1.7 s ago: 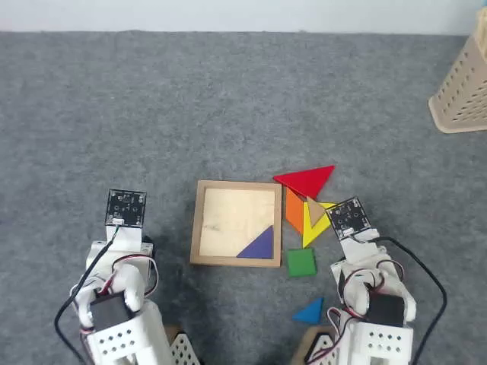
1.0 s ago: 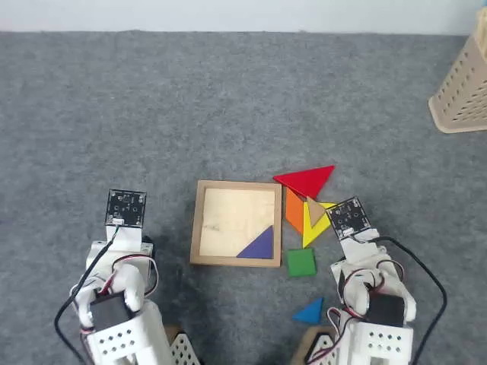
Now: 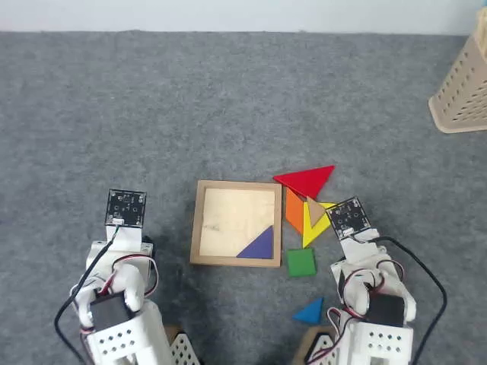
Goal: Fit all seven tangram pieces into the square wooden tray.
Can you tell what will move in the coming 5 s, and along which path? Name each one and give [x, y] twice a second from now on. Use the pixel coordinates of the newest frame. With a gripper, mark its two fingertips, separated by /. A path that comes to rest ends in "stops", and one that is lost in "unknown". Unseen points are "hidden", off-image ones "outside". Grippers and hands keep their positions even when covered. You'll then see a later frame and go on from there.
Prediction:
right gripper: [345, 253]/[352, 250] [345, 253]/[352, 250] [345, 253]/[352, 250] [345, 253]/[352, 250] [345, 253]/[352, 250] [347, 248]/[354, 245] [354, 234]/[362, 232] [317, 207]/[325, 204] [312, 205]/[319, 204] [315, 206]/[323, 206] [318, 207]/[326, 206]

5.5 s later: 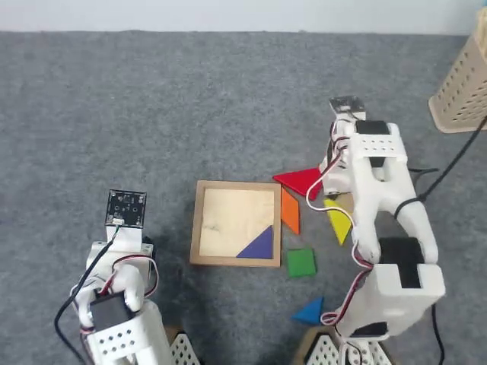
yellow triangle: [343, 214] [342, 213] [341, 212] [342, 212] [347, 211] [362, 207] [362, 206] [362, 205] [359, 206] [358, 209] [357, 209]
small tan triangle: [345, 202] [332, 198] [322, 195] hidden hidden hidden [325, 195] [325, 195] [324, 196] [321, 201] [320, 202]
right gripper: [341, 190]/[348, 189] [329, 187]/[337, 186] [319, 182]/[326, 180] [321, 189]/[329, 187] [331, 203]/[338, 203] [344, 196]/[352, 195] [353, 187]/[361, 186] [352, 186]/[360, 186] [352, 191]/[360, 191] [346, 199]/[355, 197] [337, 202]/[350, 198]

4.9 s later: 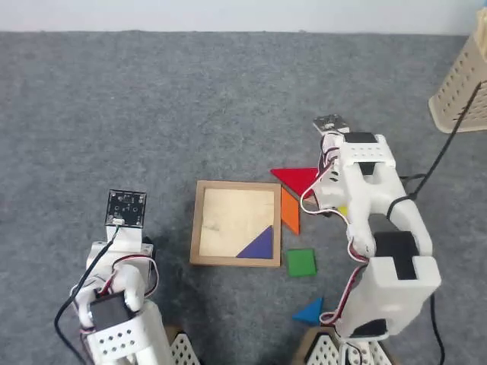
yellow triangle: [358, 211] [356, 206] [359, 208] [362, 218] [360, 227] [360, 226] [359, 225] hidden hidden hidden [238, 203]
right gripper: [339, 206]/[349, 202] [336, 191]/[357, 184] [346, 193]/[369, 187] [347, 206]/[373, 197] [341, 224]/[370, 209] [340, 231]/[367, 215] [330, 226]/[353, 211] [306, 216]/[327, 200] [281, 206]/[300, 189] [261, 209]/[277, 189] [243, 216]/[254, 192]

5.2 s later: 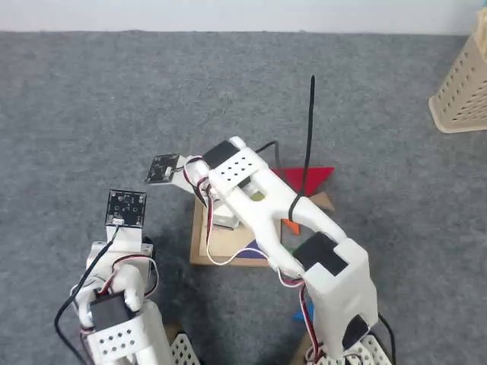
square wooden tray: [237, 223] [237, 223] [237, 223] [245, 209] [256, 188] [269, 155] [277, 135] [277, 135] [270, 157] [272, 194] [273, 202]
purple triangle: [260, 246] [260, 246] [261, 246] [270, 230] [281, 208] [293, 173] [301, 152] [301, 152] [271, 182] [258, 222] [256, 230]
yellow triangle: [238, 203] [237, 203] [236, 203] [242, 189] [250, 170] [262, 144] [269, 129] [269, 129] hidden [271, 196] [271, 196]
orange parallelogram: [290, 211] [290, 211] [302, 214] [314, 217] [314, 215] hidden hidden [317, 213] [317, 213] hidden hidden
green square: [301, 262] [301, 262] [302, 262] [307, 262] [312, 262] [312, 262] [312, 262] [312, 262] [312, 262] hidden hidden
right gripper: [235, 218]/[244, 193] [249, 214]/[263, 194] [262, 211]/[280, 197] [277, 189]/[294, 181] [290, 170]/[305, 166] [285, 186]/[298, 180] [281, 185]/[294, 179] [280, 162]/[294, 156] [260, 176]/[273, 170] [241, 204]/[255, 193] [258, 207]/[273, 197]

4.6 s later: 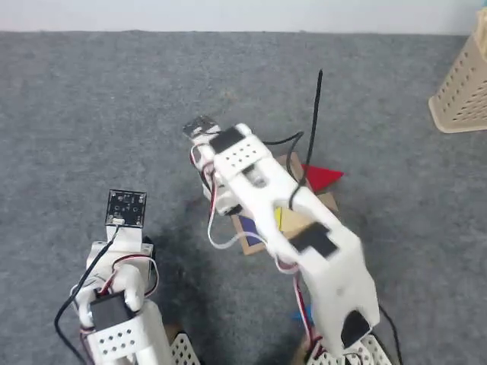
square wooden tray: [273, 202] [273, 202] [273, 202] [273, 202] [264, 197] [256, 192] [256, 192] [253, 177] [251, 162] [250, 154] [252, 154]
purple triangle: [256, 230] [256, 230] [256, 230] [256, 230] [258, 227] [266, 218] [266, 219] [263, 202] [260, 186] [259, 176] [262, 176]
yellow triangle: [271, 196] [271, 196] [271, 196] [271, 196] [262, 190] [248, 198] [248, 198] [247, 183] [246, 167] [245, 158] [247, 158]
red triangle: [313, 176] hidden hidden hidden hidden [308, 160] [308, 160] [305, 161] [302, 163] stops
small tan triangle: [325, 202] hidden hidden hidden hidden [318, 185] [318, 185] hidden hidden hidden [317, 185]
right gripper: [237, 210]/[252, 198] [263, 206]/[278, 196] [289, 203]/[304, 195] [314, 199]/[330, 194] [300, 176]/[312, 163] [279, 160]/[290, 147] [277, 168]/[289, 154] [261, 161]/[270, 146] [244, 153]/[252, 138] [238, 162]/[247, 146] [271, 148]/[288, 142]

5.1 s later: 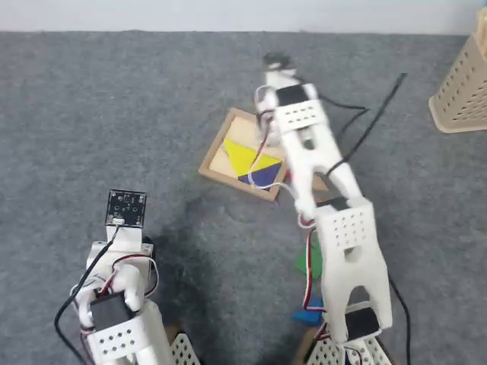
square wooden tray: [253, 154] [253, 154] [250, 153] [247, 154] [252, 140] [235, 129] [244, 126] [253, 123] [259, 121] [258, 124] [251, 136]
purple triangle: [263, 176] [263, 176] [262, 173] [260, 173] [276, 165] [263, 154] [270, 146] [276, 139] [281, 133] [277, 137] [262, 151]
yellow triangle: [247, 158] [247, 158] [245, 156] [243, 157] [251, 153] [238, 144] [246, 137] [253, 129] [259, 123] [256, 125] [246, 134]
left gripper: [131, 245]/[139, 246] [131, 245]/[139, 246] [131, 245]/[139, 246] [131, 245]/[139, 246] [130, 242]/[139, 243] [112, 167]/[140, 169] [139, 149]/[169, 153] [166, 132]/[197, 137] [188, 119]/[220, 125] [205, 126]/[231, 131] [212, 129]/[224, 132]
right gripper: [279, 142]/[298, 139] [289, 132]/[312, 131] [290, 138]/[306, 137] [291, 142]/[301, 141] [288, 121]/[299, 119] [273, 115]/[284, 113] [280, 124]/[292, 120] [287, 132]/[300, 128] [296, 141]/[312, 137] [315, 144]/[335, 140] [318, 147]/[338, 142]

